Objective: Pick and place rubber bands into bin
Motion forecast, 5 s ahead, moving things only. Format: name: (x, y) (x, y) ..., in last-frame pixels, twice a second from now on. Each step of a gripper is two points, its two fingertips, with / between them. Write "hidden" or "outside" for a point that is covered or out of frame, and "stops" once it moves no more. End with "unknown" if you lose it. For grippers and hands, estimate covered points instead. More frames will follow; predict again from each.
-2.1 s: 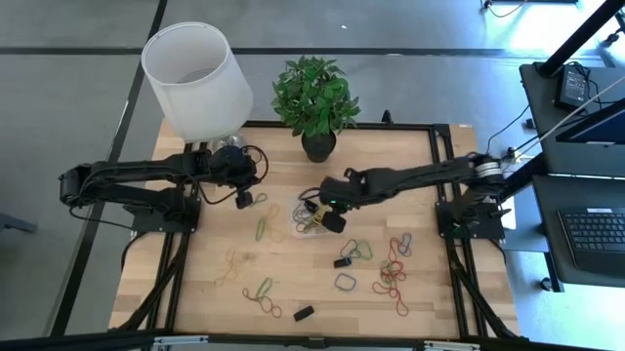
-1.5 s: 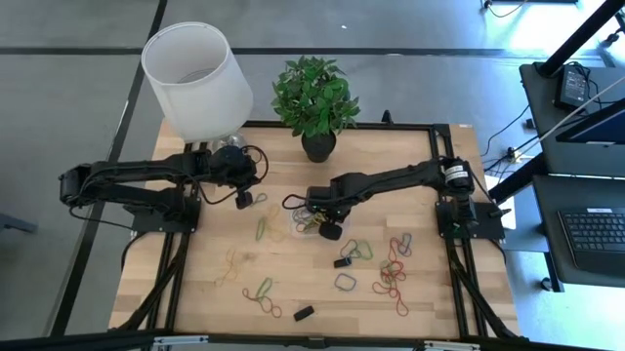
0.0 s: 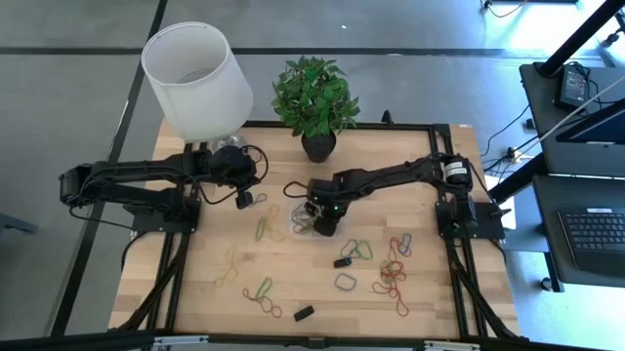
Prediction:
robot's left gripper: (261, 182)/(261, 182) (261, 182)/(261, 182) (261, 182)/(261, 182) (261, 181)/(261, 181) (265, 191)/(265, 191) (256, 211)/(256, 211) (256, 226)/(256, 227) (257, 218)/(261, 222) (254, 221)/(260, 227) (256, 228)/(259, 233) (263, 224)/(263, 224)
robot's right gripper: (328, 222)/(328, 222) (326, 223)/(326, 223) (327, 213)/(329, 209) (332, 210)/(334, 205) (360, 198)/(360, 197) (396, 206)/(397, 205) (395, 208)/(395, 208) stops

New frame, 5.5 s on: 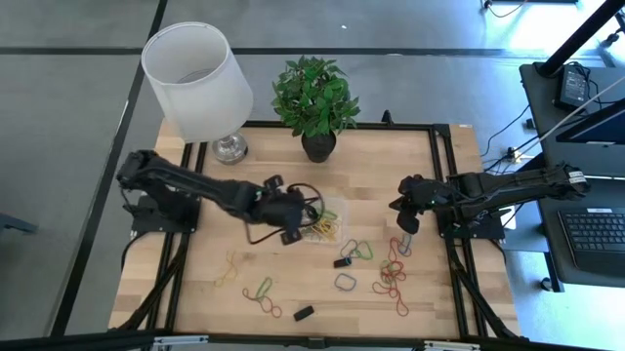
tangled red rubber bands: (392, 277) (392, 277) (392, 277) (392, 277) (392, 277) (392, 277) (392, 277) (391, 273) (389, 267) (388, 257) (386, 245)
robot's left gripper: (298, 208)/(298, 208) (307, 215)/(307, 216) (304, 208)/(306, 215) (276, 209)/(276, 210) (255, 214)/(255, 214) (252, 217)/(252, 217) (251, 217)/(251, 217) (251, 218)/(251, 218) (251, 218)/(251, 218) (253, 218)/(253, 218) (258, 213)/(258, 213)
robot's right gripper: (389, 207)/(389, 206) (388, 207)/(389, 206) (388, 207)/(388, 206) (384, 214)/(384, 214) (396, 256)/(397, 256) (396, 290)/(401, 288) (399, 295)/(403, 293) (402, 294)/(402, 293) (403, 267)/(403, 267) (393, 228)/(393, 228) (396, 227)/(396, 227)

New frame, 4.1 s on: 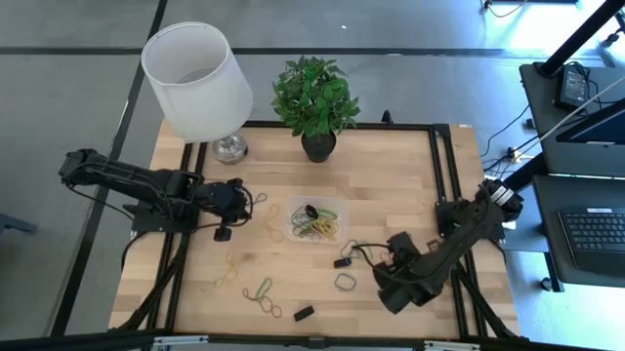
tangled red rubber bands: (389, 266) (387, 255) (386, 243) (385, 235) (387, 241) (390, 247) stops
robot's left gripper: (251, 218)/(251, 218) (254, 216)/(254, 216) (258, 212)/(258, 212) (258, 213)/(258, 213) (258, 213)/(258, 213) (257, 213)/(257, 213) (257, 213)/(257, 213) (257, 214)/(257, 214) (261, 227)/(261, 228) (283, 242)/(283, 242) (276, 258)/(277, 260)
robot's right gripper: (404, 258)/(404, 258) (393, 226)/(393, 225) (396, 227)/(396, 227) (386, 223)/(386, 223) (330, 205)/(330, 205) (322, 213)/(322, 213) (325, 217)/(328, 215) (329, 219)/(334, 213) (362, 218)/(364, 216) (394, 231)/(394, 230) (396, 233)/(397, 232)

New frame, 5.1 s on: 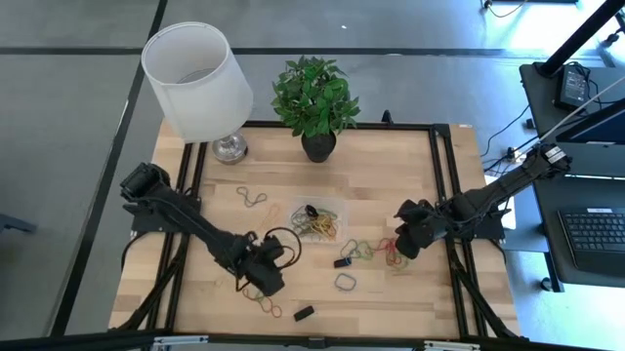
green rubber band: (264, 288) hidden hidden hidden hidden hidden hidden hidden (307, 231) stops
robot's left gripper: (273, 262)/(275, 266) (264, 276)/(267, 282) (266, 284)/(266, 284) (270, 255)/(270, 255) (299, 214)/(299, 214) (310, 220)/(310, 220) (309, 219)/(311, 224) (312, 209)/(314, 215) (292, 230)/(292, 230) (260, 223)/(260, 223) (249, 221)/(249, 221)
robot's right gripper: (396, 233)/(397, 232) (392, 235)/(393, 233) (390, 236)/(391, 234) (390, 233)/(390, 232) (388, 231)/(389, 230) (388, 231)/(389, 230) (388, 231)/(389, 230) (386, 232)/(387, 231) (379, 234)/(379, 234) (375, 236)/(375, 236) (384, 238)/(388, 234)

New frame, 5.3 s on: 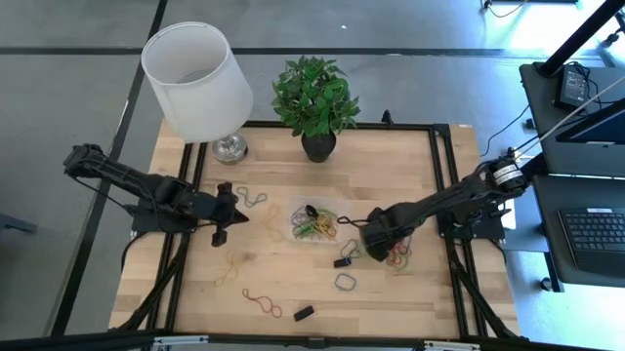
tangled red rubber bands: (391, 250) (393, 250) (391, 244) (388, 218) (385, 212) (385, 212) (385, 212) hidden hidden (377, 216) (376, 216)
grey-blue rubber band: (404, 245) (404, 245) (403, 234) stops
robot's right gripper: (387, 242)/(392, 236) (389, 240)/(390, 240) (392, 220)/(392, 219) (395, 201)/(395, 201) (393, 202)/(394, 201) (391, 203)/(392, 202) (391, 203)/(392, 201) (390, 203)/(391, 202) (382, 209)/(392, 203) (386, 208)/(397, 202) (370, 205)/(377, 200)

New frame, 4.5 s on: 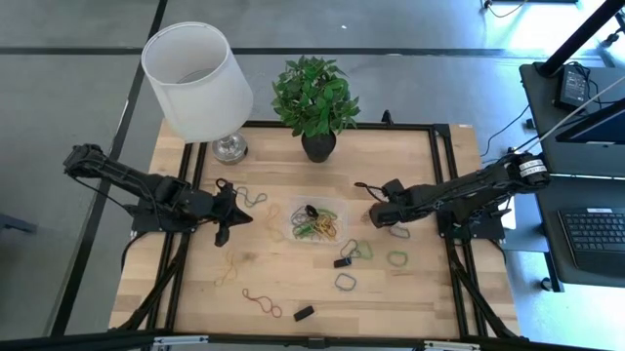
robot's right gripper: (386, 208)/(397, 202) (370, 205)/(377, 200) (390, 211)/(397, 208) (394, 212)/(400, 209) (398, 212)/(401, 211) (404, 208)/(404, 208) (392, 214)/(395, 212) stops

